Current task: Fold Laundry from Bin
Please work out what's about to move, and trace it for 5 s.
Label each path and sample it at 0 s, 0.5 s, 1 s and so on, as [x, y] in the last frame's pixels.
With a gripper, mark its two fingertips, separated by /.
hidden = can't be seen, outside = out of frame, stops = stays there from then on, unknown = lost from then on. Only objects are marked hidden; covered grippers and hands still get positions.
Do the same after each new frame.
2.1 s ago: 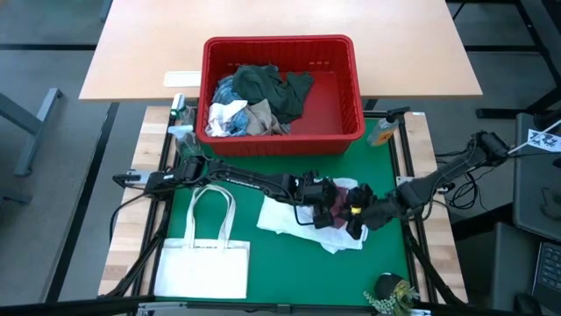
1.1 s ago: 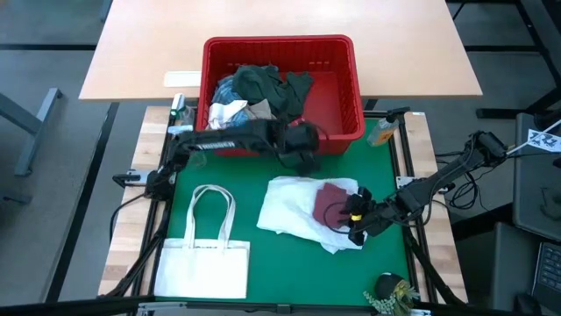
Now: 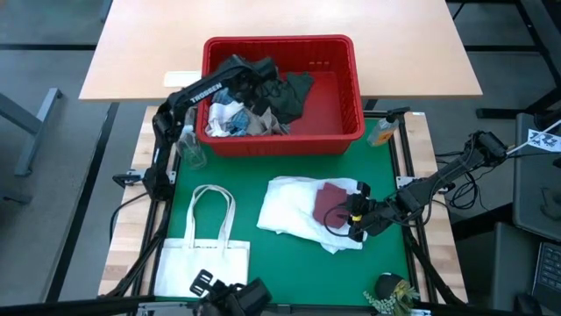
small white cloth: [224, 117] [224, 117] [224, 117] [235, 113] [258, 111] [314, 125] [323, 145] [331, 166] [332, 169] [333, 171] [339, 179]
robot's left gripper: [241, 99]/[246, 103] [238, 107]/[242, 110] [246, 106]/[246, 106] [266, 87]/[266, 87] [295, 90]/[295, 90] [321, 111]/[321, 111] [331, 127]/[331, 127] [337, 141]/[337, 141] [338, 147]/[338, 147] [338, 144]/[339, 149] [321, 155]/[324, 167]
robot's right gripper: [337, 215]/[339, 206] [336, 215]/[338, 206] [336, 215]/[338, 206] [337, 215]/[338, 206] [337, 212]/[338, 202] [357, 165]/[360, 153] [360, 159]/[364, 146] [342, 155]/[346, 142] [341, 156]/[342, 151] [345, 160]/[345, 159] [363, 173]/[363, 172]

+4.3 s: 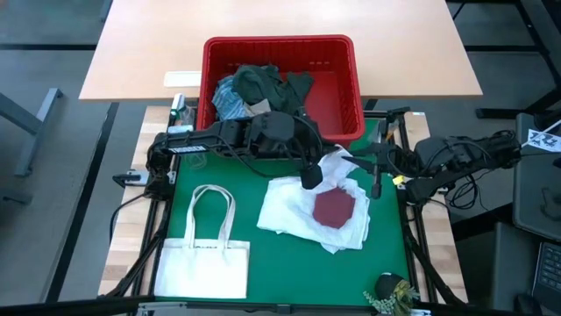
small white cloth: [331, 168] [337, 176] [342, 184] [346, 190] [346, 190] [346, 190] [346, 190] [346, 190] [346, 190] [345, 193] [343, 197]
robot's left gripper: [338, 146]/[339, 148] [329, 146]/[331, 158] [316, 178]/[319, 188] [313, 188]/[318, 196] [312, 180]/[318, 185] [313, 176]/[319, 181] [318, 181]/[324, 185] [325, 179]/[328, 181] [327, 182]/[328, 183] [327, 183]/[328, 183] [329, 190]/[329, 190]
robot's right gripper: [343, 158]/[343, 156] [356, 170]/[356, 169] [368, 175]/[368, 175] stops

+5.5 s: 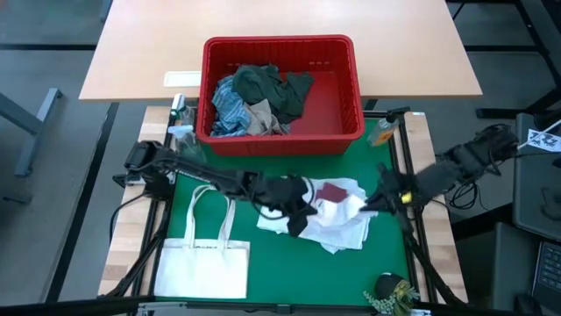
small white cloth: [336, 214] [322, 254] [322, 243] [324, 227] [323, 225] stops
robot's left gripper: [317, 212]/[317, 212] [302, 247]/[302, 247] [294, 225]/[294, 225] [291, 197]/[291, 197] [284, 195]/[284, 195] [283, 195]/[283, 195] [284, 199]/[284, 199] [284, 191]/[284, 191] [282, 186]/[286, 190] [306, 201]/[309, 208] [314, 251]/[313, 260]
robot's right gripper: [360, 209]/[360, 209] [349, 253]/[348, 252] [352, 230]/[352, 229] [357, 205]/[357, 204] [361, 205]/[361, 204] [364, 204]/[365, 203] [367, 205]/[368, 204] [370, 207]/[375, 199] [377, 207]/[384, 198] [374, 210]/[380, 201] [373, 212]/[379, 203]

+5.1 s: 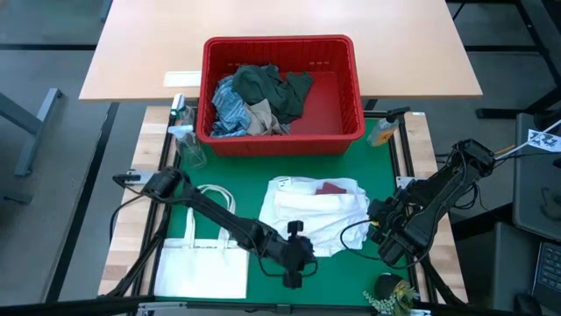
small white cloth: [323, 222] [323, 222] [323, 222] [323, 222] [323, 221] [323, 217] [323, 215] [323, 212] stops
robot's left gripper: [314, 252]/[314, 261] [312, 254]/[311, 262] [312, 245]/[311, 253] [309, 253]/[309, 253] [321, 253]/[321, 253] [323, 233]/[323, 233] [320, 204]/[320, 205] [316, 200]/[317, 201] [316, 189]/[318, 196] [325, 195]/[328, 202] [329, 192]/[333, 199]
robot's right gripper: [373, 213]/[379, 203] [372, 213]/[378, 204] [370, 214]/[376, 205] [370, 214]/[376, 205] [372, 220]/[377, 210] [365, 228]/[368, 216] [364, 229]/[367, 218] [360, 225]/[364, 214] stops

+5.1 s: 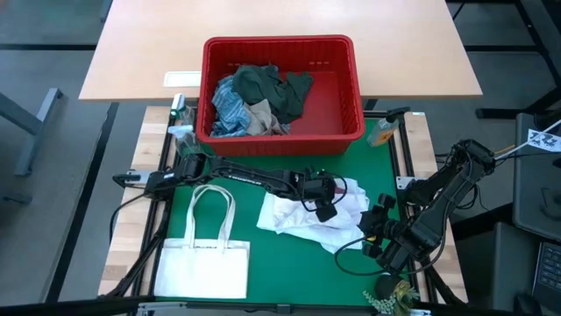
small white cloth: [323, 210] [323, 210] [323, 210] [323, 210] [323, 210] [323, 210] [323, 210] [323, 210] [320, 210] [311, 210] [307, 210]
robot's left gripper: [328, 191]/[331, 197] [329, 194]/[332, 201] [310, 207]/[311, 215] [286, 212]/[286, 221] stops
robot's right gripper: [357, 225]/[361, 213] [357, 225]/[361, 213] [363, 211]/[366, 199] [369, 197]/[373, 187] [362, 195]/[367, 188] [360, 201]/[365, 195] [359, 206]/[363, 200] [361, 209]/[361, 209] [353, 206]/[354, 205] [332, 207]/[332, 207] [319, 205]/[319, 205]

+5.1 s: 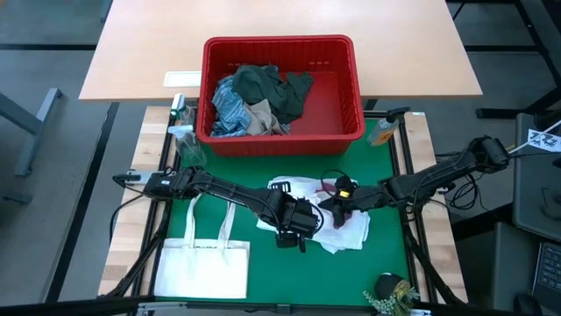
robot's left gripper: [289, 209]/[290, 218] [293, 210]/[294, 219] [299, 212]/[300, 221] [313, 213]/[315, 221] [313, 218]/[315, 226] [308, 219]/[309, 227] [315, 223]/[317, 231] [318, 207]/[321, 215] [315, 198]/[318, 206] [308, 199]/[311, 207] [281, 199]/[282, 207]
robot's right gripper: [319, 205]/[319, 204] [318, 204]/[318, 204] [317, 206]/[319, 202] [323, 212]/[323, 205] [331, 228]/[332, 219] [331, 232]/[333, 222] [329, 233]/[330, 223] [330, 212]/[333, 203] [333, 210]/[335, 201] [331, 212]/[334, 202] [333, 216]/[334, 206]

